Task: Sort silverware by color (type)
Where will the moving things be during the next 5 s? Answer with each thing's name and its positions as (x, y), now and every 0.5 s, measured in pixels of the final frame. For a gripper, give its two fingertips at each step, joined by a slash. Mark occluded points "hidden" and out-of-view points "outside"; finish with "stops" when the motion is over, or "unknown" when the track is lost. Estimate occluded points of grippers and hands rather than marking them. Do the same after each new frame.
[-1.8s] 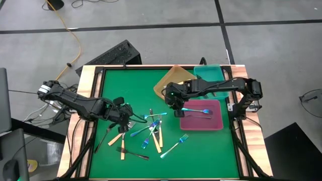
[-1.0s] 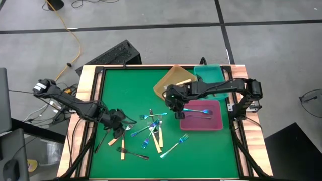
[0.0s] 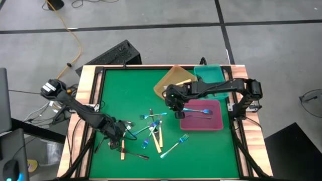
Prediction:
wooden-handled fork: (121, 134) (121, 134) (121, 135) (124, 127) (127, 115) (132, 104) (137, 98) (139, 97) (141, 96) (143, 95) (147, 95)
robot's left gripper: (119, 135)/(119, 139) (119, 134)/(120, 138) (118, 135)/(119, 136) (121, 130)/(121, 130) (125, 114)/(125, 115) (133, 100)/(133, 102) (141, 94)/(141, 96) (141, 91)/(141, 92) (141, 94)/(141, 96) (145, 95)/(145, 97) (150, 96)/(150, 98)
robot's right gripper: (170, 110)/(170, 107) (171, 110)/(170, 107) (171, 110)/(170, 107) (171, 110)/(170, 107) (163, 107)/(162, 104) (154, 102)/(154, 98) (152, 103)/(151, 100) (151, 101)/(150, 98) (148, 97)/(148, 91) (147, 100)/(146, 91) (147, 101)/(146, 92)

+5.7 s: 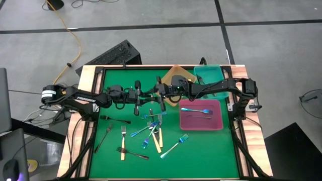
wooden-handled fork: (152, 96) (152, 95) (153, 94) (156, 92) (166, 86) (171, 86) (173, 88) (174, 87) stops
robot's left gripper: (154, 97)/(154, 99) (153, 97)/(153, 98) (153, 93)/(153, 96) (151, 92)/(153, 97) (148, 91)/(150, 96) stops
robot's right gripper: (145, 100)/(144, 95) (145, 98)/(145, 96) (146, 96)/(146, 95) (148, 94)/(148, 92) (158, 86)/(159, 84) (169, 85)/(169, 83) (173, 88)/(173, 87) (173, 87)/(173, 86) (176, 88)/(175, 87) (174, 89)/(173, 87) (172, 89)/(171, 87)

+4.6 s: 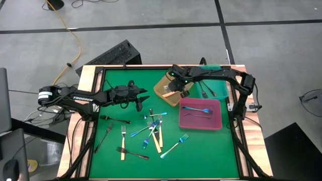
robot's left gripper: (148, 91)/(150, 96) (148, 91)/(150, 96) (148, 91)/(149, 96) (148, 91)/(149, 96) (146, 94)/(148, 99) (147, 101)/(148, 106) (142, 105)/(142, 110) (136, 109)/(136, 114) (137, 112)/(138, 118) (136, 120)/(136, 126) (133, 120)/(134, 126)
robot's right gripper: (174, 88)/(173, 87) (173, 89)/(172, 88) (173, 90)/(173, 88) (173, 90)/(173, 88) (172, 88)/(172, 84) (177, 90)/(176, 86) (187, 87)/(187, 82) (187, 96)/(187, 92) (177, 112)/(177, 107) (176, 124)/(176, 119) (175, 119)/(175, 114)

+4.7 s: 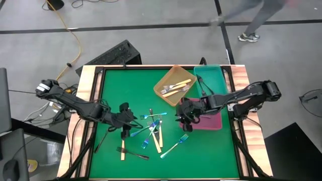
robot's left gripper: (137, 119)/(138, 125) (128, 120)/(129, 126) (120, 122)/(120, 127) (112, 128)/(115, 132) (104, 134)/(107, 137) (105, 135)/(108, 138) (105, 138)/(109, 141) (113, 143)/(115, 145) (107, 135)/(108, 136) (104, 135)/(107, 137) (104, 135)/(107, 138)

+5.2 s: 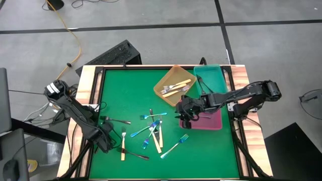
black metal fork: (104, 138) (104, 138) (104, 138) (104, 138) (104, 139) (109, 139) (116, 137) (127, 131) (140, 127) (149, 128) (153, 128)
robot's left gripper: (103, 136)/(107, 139) (104, 137)/(107, 140) (105, 137)/(108, 139) (102, 136)/(105, 139) (104, 139)/(104, 139) (110, 139)/(110, 139) (119, 135)/(119, 135) (130, 129)/(130, 129) (142, 125)/(142, 125) (152, 127)/(152, 127) (156, 129)/(156, 129)
robot's right gripper: (175, 118)/(175, 113) (175, 118)/(175, 114) (175, 118)/(175, 114) (175, 118)/(175, 114) (176, 119)/(176, 115) (175, 122)/(175, 117) (172, 121)/(172, 117) (167, 120)/(166, 115) (163, 120)/(162, 114) (163, 126)/(162, 120) (165, 121)/(164, 115)

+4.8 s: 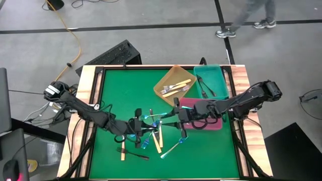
black metal fork: (153, 128) (153, 127) (152, 133) (151, 134) (151, 135) (150, 136) (151, 133) (151, 130) (153, 127) (154, 124) (155, 121)
robot's left gripper: (155, 129)/(155, 129) (154, 129)/(154, 129) (151, 134)/(151, 134) (151, 136)/(151, 136) (150, 138)/(150, 138) (150, 137)/(150, 137) (151, 136)/(151, 136) (153, 132)/(153, 132) (154, 127)/(154, 127) (155, 126)/(155, 126) (156, 122)/(156, 122)
robot's right gripper: (162, 125)/(161, 119) (178, 119)/(177, 112) (172, 125)/(171, 119) (168, 124)/(168, 118) (166, 124)/(167, 118) (162, 124)/(163, 117) (161, 125)/(161, 116) (161, 125)/(161, 116) (160, 122)/(160, 113) stops

